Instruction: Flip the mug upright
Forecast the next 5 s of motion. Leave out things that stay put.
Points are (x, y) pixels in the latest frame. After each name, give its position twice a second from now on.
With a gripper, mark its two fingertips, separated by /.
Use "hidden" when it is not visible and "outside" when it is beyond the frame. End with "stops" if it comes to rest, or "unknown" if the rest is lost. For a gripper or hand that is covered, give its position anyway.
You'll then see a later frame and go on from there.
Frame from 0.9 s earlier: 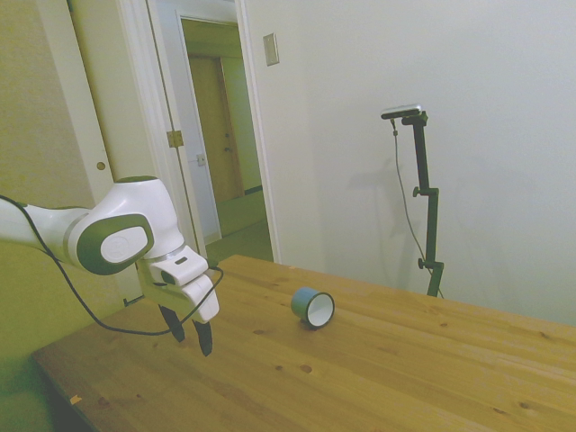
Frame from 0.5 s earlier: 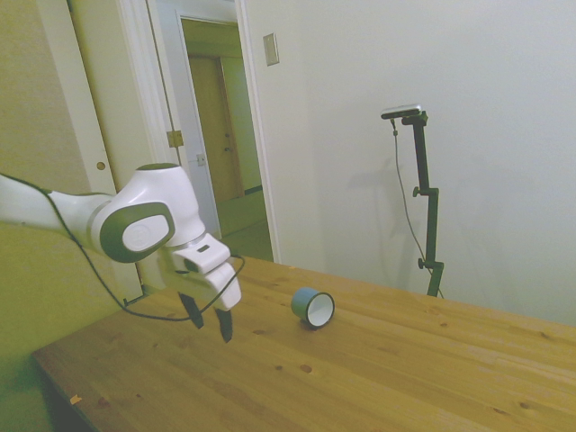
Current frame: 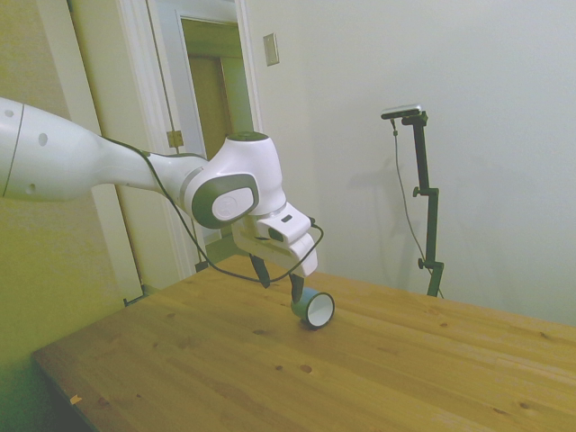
blue enamel mug: (313, 308) (313, 308) (313, 308) (313, 308) (313, 308) (313, 308) (313, 308) (310, 306) (304, 303) (303, 298) (303, 292)
gripper: (295, 300)/(269, 286) (322, 302)/(296, 285) (326, 300)/(302, 279) (321, 308)/(299, 286) (314, 307)/(294, 284) (311, 306)/(291, 282) (308, 302)/(289, 278) (305, 300)/(286, 276) (300, 299)/(288, 282) (294, 291)/(291, 287) (293, 282)/(293, 282)

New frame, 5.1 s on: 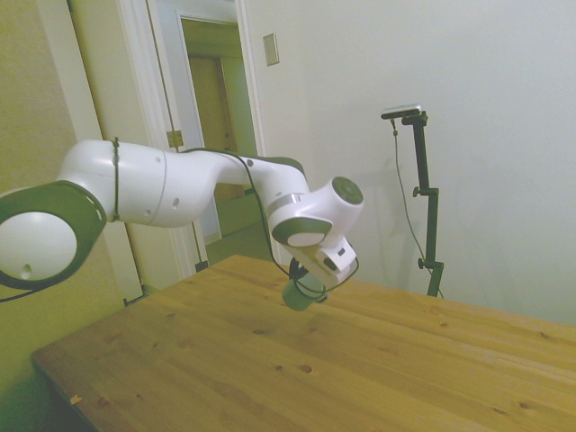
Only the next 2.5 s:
blue enamel mug: (302, 291) (290, 295) (293, 310) (298, 321) (298, 325) (300, 326)
gripper: (293, 277)/(293, 277) (279, 281)/(279, 281) (284, 305)/(284, 305) (289, 314)/(289, 314) (287, 319)/(287, 319) (292, 322)/(291, 321)

